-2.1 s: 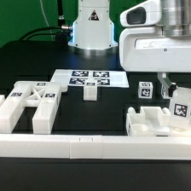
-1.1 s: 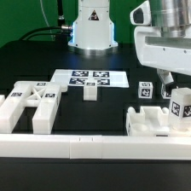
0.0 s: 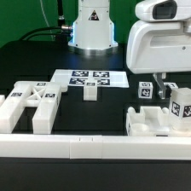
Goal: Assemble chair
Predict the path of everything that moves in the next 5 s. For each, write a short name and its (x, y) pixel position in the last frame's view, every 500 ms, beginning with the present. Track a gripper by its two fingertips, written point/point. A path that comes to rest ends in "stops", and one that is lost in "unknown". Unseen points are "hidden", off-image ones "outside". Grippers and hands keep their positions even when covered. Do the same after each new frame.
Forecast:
gripper: (171, 97)/outside (163, 101)/outside (172, 100)/(189, 97) (173, 99)/outside (174, 99)/outside (176, 98)/outside (181, 97)/outside (169, 97)/outside (166, 100)/outside (164, 107)/outside (173, 106)/(189, 104)

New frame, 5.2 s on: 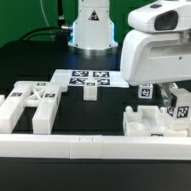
white chair seat: (155, 125) (159, 125) (159, 125) (159, 125) (159, 125) (159, 125) (159, 125) (158, 125) (157, 125) (159, 125) (159, 125)
gripper: (174, 106)/(189, 104) (174, 105)/outside (173, 103)/(189, 107) (176, 102)/(189, 108) (166, 100)/outside (161, 103)/outside (162, 105)/outside (171, 106)/outside (174, 105)/(189, 105) (175, 105)/outside (175, 104)/outside

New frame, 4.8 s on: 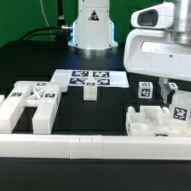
gripper: (174, 104)/outside (176, 103)/(189, 109) (168, 101)/outside (162, 104)/outside (164, 107)/outside (167, 109)/outside (175, 108)/outside (174, 107)/outside (176, 105)/outside (171, 102)/outside (167, 103)/outside

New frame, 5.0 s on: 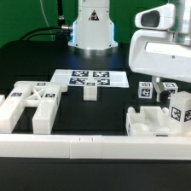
white chair leg: (181, 114) (181, 114) (181, 114) (182, 114) (180, 114) (171, 113) (166, 113) (166, 114) stops
white chair seat: (159, 125) (159, 125) (159, 125) (159, 125) (157, 124) (149, 123) (144, 123) (145, 124) stops
gripper: (167, 103)/outside (166, 105)/outside (166, 108)/outside (172, 109)/outside (176, 108)/outside (166, 106)/(185, 109) (156, 103)/(179, 110) (140, 82)/(180, 87) (134, 79)/(175, 84) (100, 63)/(137, 64) (85, 68)/(120, 69)

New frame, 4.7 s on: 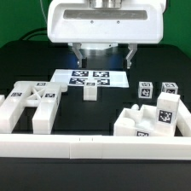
gripper: (86, 67)/(122, 68) (74, 76)/(107, 78) (68, 86)/(99, 88) (77, 88)/(107, 88) (74, 86)/(104, 88) (73, 87)/(102, 88) (75, 91)/(104, 91) (75, 90)/(103, 91) (80, 89)/(99, 90) (84, 87)/(96, 88) (84, 70)/(98, 71)

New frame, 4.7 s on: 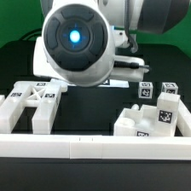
white chair leg: hidden hidden (97, 74) (99, 80) (108, 86) (122, 90) (130, 93) (129, 99) (128, 101) (126, 103) (125, 104)
gripper: (85, 78)/(97, 79) (84, 72)/(97, 74) (88, 70)/(103, 72) (90, 75)/(106, 76) (103, 76)/(121, 77) (113, 79)/(131, 80) (123, 84)/(141, 85) (121, 88)/(138, 89) (120, 93)/(137, 94) (120, 95)/(141, 96) (109, 92)/(148, 94)

